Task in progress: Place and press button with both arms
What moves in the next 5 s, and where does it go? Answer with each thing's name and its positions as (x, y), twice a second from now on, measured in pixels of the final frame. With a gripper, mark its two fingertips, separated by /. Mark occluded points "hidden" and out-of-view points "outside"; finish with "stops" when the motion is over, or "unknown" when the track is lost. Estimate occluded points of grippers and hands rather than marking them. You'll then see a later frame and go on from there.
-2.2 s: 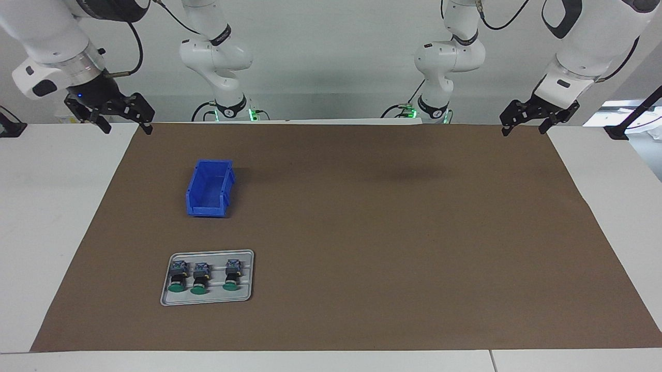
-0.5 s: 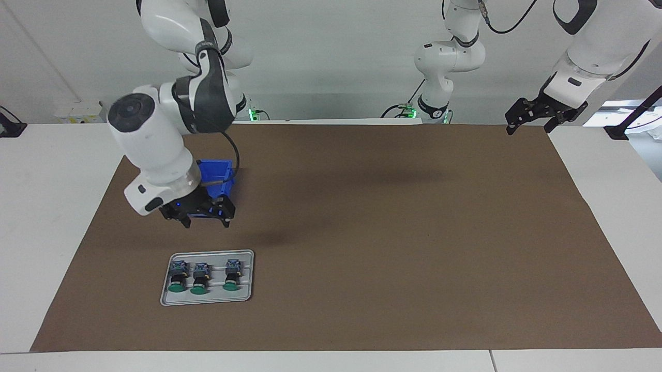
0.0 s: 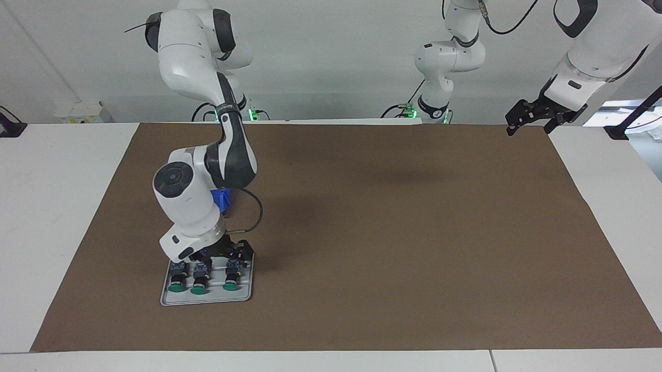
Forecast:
green push button: (232, 275) (232, 275) (232, 275) (264, 255) (298, 234) (333, 213) (342, 213) (348, 215) stops
robot's right gripper: (211, 264)/(244, 264) (219, 270)/(249, 268) (223, 271)/(245, 269) (226, 262)/(240, 261) (289, 228)/(302, 231) (337, 206)/(345, 214) (340, 204)/(343, 215) (350, 212)/(353, 222) (350, 210)/(354, 225) (335, 198)/(344, 222) (251, 172)/(271, 194)

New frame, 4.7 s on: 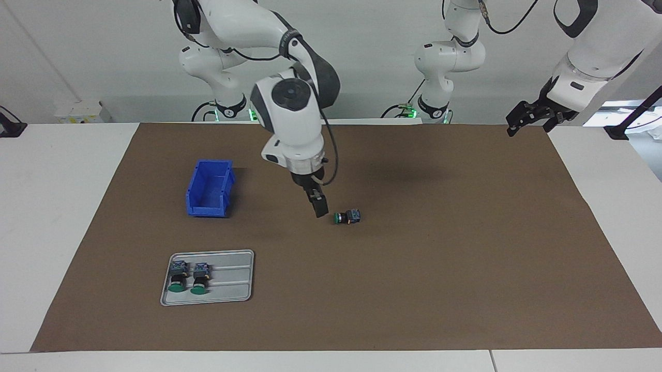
robot's left gripper: (513, 133)/(546, 128) (496, 141)/(524, 129) (458, 152)/(479, 133) (424, 173)/(437, 149) (383, 195)/(388, 169) (361, 211)/(362, 185) (350, 220)/(350, 195) (346, 226)/(345, 201) (343, 227)/(342, 204) (342, 222)/(342, 212) (344, 224)/(343, 215)
robot's right gripper: (307, 190)/(319, 215) (218, 163)/(243, 182) (139, 134)/(171, 144) (111, 133)/(148, 136) (117, 129)/(154, 132) stops

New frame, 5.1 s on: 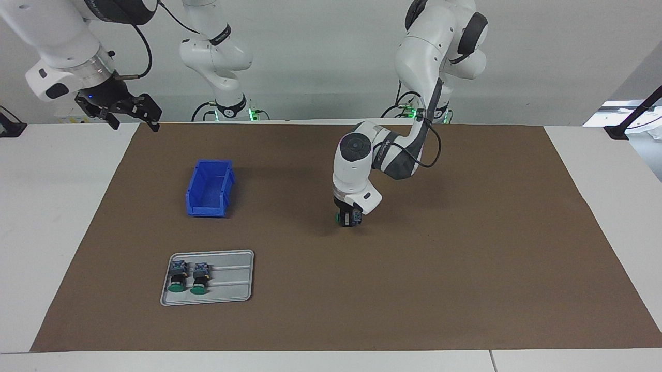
green push button: (349, 218) (365, 216) (384, 207) (380, 210) (384, 211) (393, 211) (398, 214) (399, 217) (393, 217) (388, 216) (384, 215)
robot's left gripper: (344, 225)/(344, 216) (359, 223)/(358, 214) (380, 215)/(379, 205) (374, 216)/(373, 207) (381, 217)/(378, 209) (391, 215)/(390, 206) (400, 223)/(398, 214) (396, 223)/(394, 214) (391, 222)/(388, 213) (387, 221)/(384, 212) (381, 220)/(379, 212)

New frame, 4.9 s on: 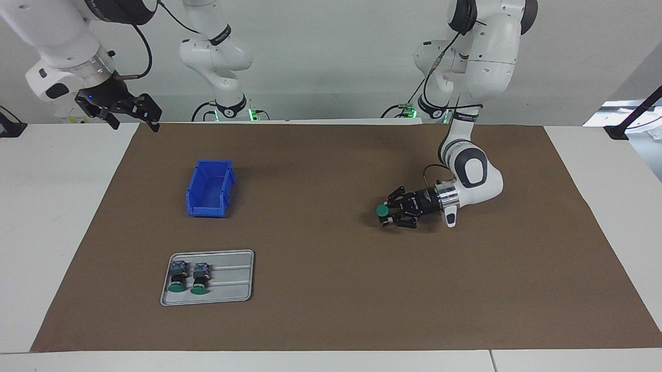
robot's left gripper: (381, 220)/(378, 212) (382, 221)/(379, 212) (384, 222)/(380, 212) (392, 228)/(384, 205) (394, 225)/(386, 201) (398, 212)/(394, 190) (402, 204)/(407, 186) (400, 203)/(410, 187) (394, 197)/(403, 191) (391, 202)/(392, 202) (387, 210)/(388, 210)

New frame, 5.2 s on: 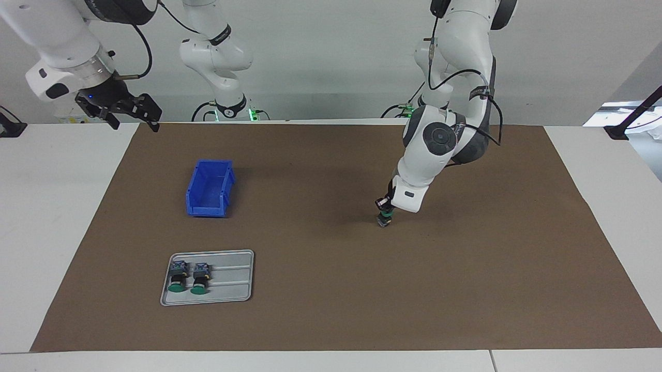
green push button: (385, 217) (385, 217) (385, 216) (385, 216) (385, 216) (385, 216) (385, 216) (385, 216) (385, 216) (385, 216) (363, 214)
robot's left gripper: (388, 211)/(388, 210) (388, 212)/(388, 211) (387, 212)/(388, 212) (390, 205)/(399, 202) (421, 197)/(445, 184) (478, 173)/(506, 163) (502, 148)/(533, 140) (508, 144)/(540, 136) (512, 148)/(544, 139) stops
robot's right gripper: (118, 126)/(156, 129) (118, 126)/(156, 129) (118, 126)/(156, 129) (120, 125)/(157, 127) (179, 138)/(216, 131) (303, 161)/(338, 153) (374, 196)/(405, 187) (376, 220)/(401, 207) (371, 223)/(394, 211) (378, 222)/(388, 216) (363, 225)/(373, 220)

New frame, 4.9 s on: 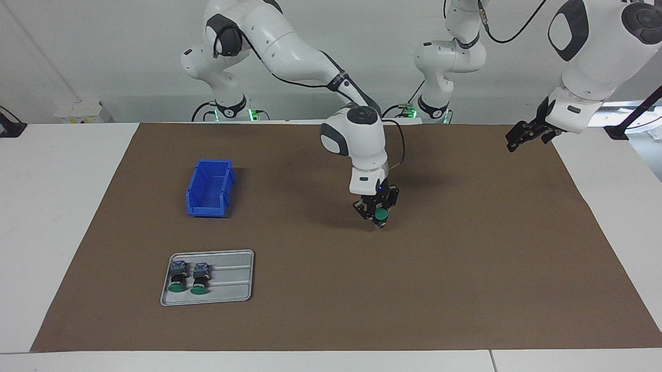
green push button: (381, 218) (298, 201) (214, 174) (207, 182) (205, 193) (206, 197) (208, 197) stops
robot's right gripper: (375, 223)/(384, 218) (283, 203)/(295, 200) (208, 176)/(219, 174) (197, 184)/(208, 183) (199, 195)/(210, 194) (202, 200)/(213, 199) (199, 199)/(216, 198) (192, 193)/(215, 191) (181, 178)/(212, 176) (142, 129)/(179, 128) (130, 129)/(168, 128)

